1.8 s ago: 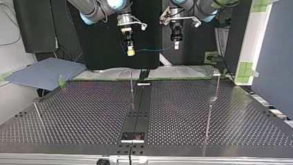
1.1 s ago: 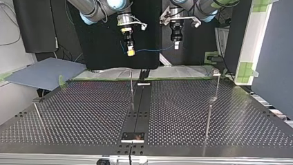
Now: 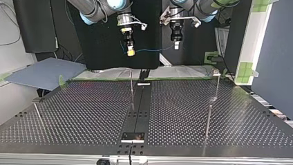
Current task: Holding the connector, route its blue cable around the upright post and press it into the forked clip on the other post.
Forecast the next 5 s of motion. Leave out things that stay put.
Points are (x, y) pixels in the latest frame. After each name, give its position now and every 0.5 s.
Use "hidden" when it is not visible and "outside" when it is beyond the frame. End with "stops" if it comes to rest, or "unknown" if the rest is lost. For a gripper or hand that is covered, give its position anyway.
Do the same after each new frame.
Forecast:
blue cable with connector: (167, 49) (167, 49) (167, 49) (167, 48) (168, 47) (163, 47) (162, 48) (162, 59) (167, 66) (172, 72) (178, 76)
robot's left gripper: (176, 48) (176, 48) (176, 48) (176, 48) (176, 48) (165, 45) (165, 47) (170, 58) (181, 66) (196, 76) (205, 84)
robot's right gripper: (131, 52) (131, 52) (131, 52) (133, 50) (133, 49) (133, 49) (134, 49) (139, 48) (128, 55) (125, 67) (128, 74)

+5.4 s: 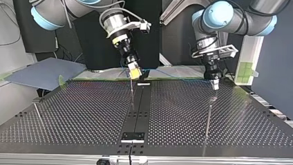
blue cable with connector: (183, 79) (195, 88) (199, 100) (204, 113) (207, 121) (206, 124) (203, 120) (198, 117) (194, 116) (187, 115) (180, 113)
robot's left gripper: (217, 88) (235, 98) (246, 112) (248, 126) (251, 141) (243, 138) (234, 128) (218, 121) (214, 117) stops
robot's right gripper: (136, 74) (138, 79) (144, 89) (143, 103) (147, 107) (148, 114) (148, 110) (145, 102) (137, 96) (126, 92) (113, 87)

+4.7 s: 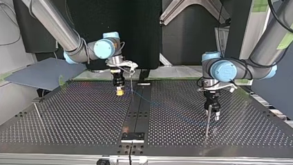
blue cable with connector: (184, 115) (178, 111) (172, 103) (168, 96) (168, 90) (174, 86) (179, 83) (180, 83) (180, 83) (182, 81) (184, 78)
robot's left gripper: (213, 116) (213, 116) (213, 116) (213, 116) (213, 116) (213, 116) (213, 116) (216, 114) (217, 114) (221, 108) (210, 99)
robot's right gripper: (121, 91) (109, 84) (103, 71) (96, 56) (102, 44) (103, 54) (105, 62) (105, 62) stops

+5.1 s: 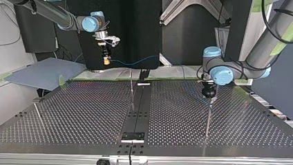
robot's left gripper: (209, 99) (207, 100) (214, 105) (218, 108) (218, 105) (221, 110) (223, 109) (222, 105) (226, 98) (245, 100) (267, 103)

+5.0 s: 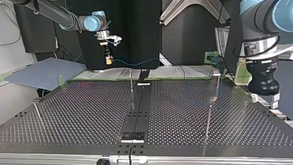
robot's left gripper: (267, 103) (240, 96) (227, 87) (224, 77) (226, 73) (230, 74) (233, 74) (228, 76) (219, 80) (214, 88) (217, 95)

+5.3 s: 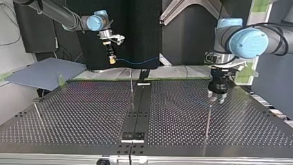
blue cable with connector: (187, 81) (187, 81) (186, 84) (184, 93) (182, 100) (182, 105) (185, 102) (186, 99) (187, 95) stops
robot's left gripper: (217, 99) (221, 106) (227, 116) (242, 136) (243, 156) outside (233, 157) (226, 147) (222, 139) (227, 137) (228, 134)

